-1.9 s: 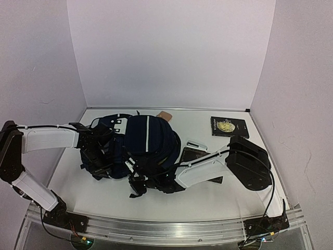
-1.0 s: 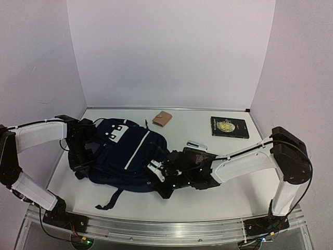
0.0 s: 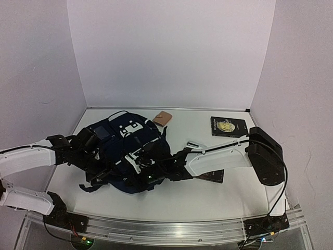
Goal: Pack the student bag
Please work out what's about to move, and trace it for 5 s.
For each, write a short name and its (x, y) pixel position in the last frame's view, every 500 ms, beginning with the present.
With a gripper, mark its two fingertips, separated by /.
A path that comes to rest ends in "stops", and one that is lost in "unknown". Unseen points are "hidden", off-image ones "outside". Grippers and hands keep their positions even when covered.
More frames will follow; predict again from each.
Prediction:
navy backpack: (125, 152) (120, 154) (116, 155) (114, 156) (114, 157) (115, 158) (115, 159) (116, 160) (116, 161) (117, 164) (118, 166)
robot's left gripper: (107, 182)/(120, 174) (109, 180)/(109, 180) (90, 181)/(90, 180) (105, 154)/(118, 152) (127, 167)/(137, 173) (135, 176)/(137, 178) (135, 179)/(135, 179) (126, 179)/(126, 179) (123, 181)/(123, 181) (119, 184)/(122, 188) (121, 171)/(132, 179)
robot's right gripper: (126, 183)/(127, 183) (131, 184)/(131, 184) (152, 175)/(152, 175) (147, 176)/(147, 176) (145, 177)/(145, 177) (147, 179)/(147, 179) (158, 168)/(158, 168) (161, 156)/(161, 156) (161, 153)/(161, 153) (167, 148)/(172, 147) (165, 132)/(169, 127)

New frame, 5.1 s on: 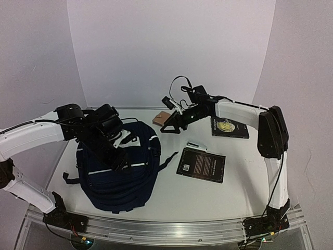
robot's left gripper: (118, 166)/(131, 172) (115, 156)/(129, 160) (114, 154)/(128, 157) (114, 123)/(129, 120) (127, 124)/(143, 122) (134, 130)/(139, 130) (126, 127)/(126, 127) (118, 121)/(133, 117) (122, 121)/(140, 118) stops
robot's right gripper: (161, 131)/(165, 125) (155, 156)/(156, 148) (152, 152)/(153, 147) (154, 158)/(154, 156) (154, 155)/(154, 153) (153, 151)/(154, 150) (158, 151)/(158, 150) (160, 154)/(160, 152) (162, 151)/(163, 148) (164, 146)/(167, 133) (163, 153)/(163, 147)

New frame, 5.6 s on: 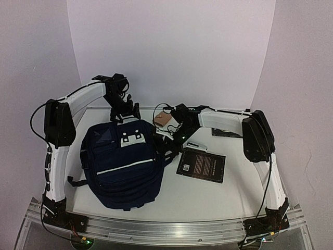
navy backpack: (123, 164) (124, 164) (124, 164) (125, 164) (125, 164) (123, 161) (119, 158) (117, 157) (118, 158) (119, 160) (119, 161)
robot's left gripper: (123, 123)/(140, 119) (126, 130)/(141, 127) (133, 135)/(144, 133) (141, 143)/(148, 144) (144, 147)/(144, 147) (138, 140)/(138, 140) (133, 136)/(134, 136) (128, 135)/(129, 134) (119, 130)/(121, 129) (127, 111)/(138, 111) (140, 126)/(146, 130)
robot's right gripper: (162, 158)/(162, 153) (162, 157)/(162, 156) (164, 154)/(165, 154) (164, 154)/(165, 153) (165, 154)/(165, 154) (167, 160)/(168, 160) (165, 162)/(166, 162) (155, 171)/(156, 170) (164, 152)/(165, 151) (164, 145)/(164, 145) (164, 145)/(164, 145)

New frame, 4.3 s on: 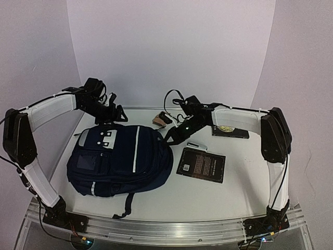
robot's left gripper: (114, 125)/(127, 120) (134, 119)/(142, 122) (145, 131)/(146, 132) (134, 126)/(135, 126) (148, 132)/(153, 137) (147, 135)/(152, 144) (145, 137)/(146, 139) (130, 131)/(132, 132) (138, 125)/(151, 127) (144, 156)/(157, 160) (146, 159)/(151, 160)
robot's right gripper: (163, 144)/(164, 144) (164, 145)/(164, 145) (164, 148)/(165, 148) (166, 153)/(167, 152) (166, 152)/(167, 152) (167, 153)/(167, 152) (167, 153)/(167, 153) (167, 155)/(168, 155) (167, 153)/(168, 153) stops

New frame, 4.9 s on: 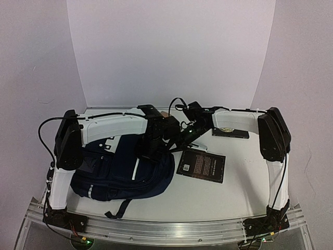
navy backpack: (120, 164) (120, 162) (120, 160) (121, 159) (120, 158) (115, 162) (111, 168) stops
black book with yellow moon: (229, 127) (229, 127) (229, 127) (229, 127) (229, 127) hidden (229, 127) (229, 127) (229, 127) (209, 126) (194, 126)
robot's left gripper: (142, 159)/(152, 162) (146, 151)/(147, 151) (145, 136)/(146, 136) (144, 131)/(145, 130) (143, 130)/(144, 130) (140, 135)/(140, 135) (133, 165)/(138, 165) (166, 142)/(183, 142) (170, 143)/(187, 143) (159, 133)/(175, 129) (154, 128)/(167, 121)
robot's right gripper: (166, 152)/(166, 152) (167, 153)/(168, 153) (164, 156)/(165, 157) (148, 166)/(149, 166) (135, 175)/(137, 174) (152, 162)/(163, 151) (204, 145)/(216, 141) (235, 144)/(246, 145) (239, 124)/(250, 127) (221, 130)/(230, 131) (205, 137)/(213, 135)

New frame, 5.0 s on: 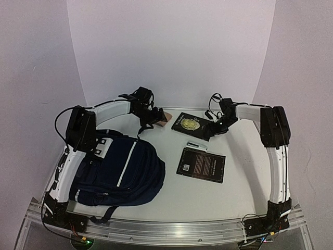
black book with yellow moon: (194, 126) (186, 131) (185, 131) (187, 130) (196, 133) (205, 154) (206, 157) (208, 158) (208, 157) (207, 154) (203, 145)
robot's left gripper: (154, 128)/(167, 121) (157, 129)/(168, 123) (163, 135)/(168, 131) (165, 125)/(168, 123) (175, 132)/(178, 131) (188, 160)/(199, 158) (169, 138)/(179, 132) (179, 149)/(189, 144) (184, 162)/(189, 160) (186, 162)/(189, 160) (175, 158)/(186, 154)
robot's right gripper: (205, 137)/(213, 135) (200, 142)/(207, 138) (197, 144)/(203, 142) (200, 131)/(205, 131) (215, 139)/(220, 139) (219, 140)/(229, 139) (228, 152)/(237, 155) (225, 154)/(232, 162) (222, 150)/(228, 159) (222, 152)/(225, 157) (225, 136)/(226, 137)

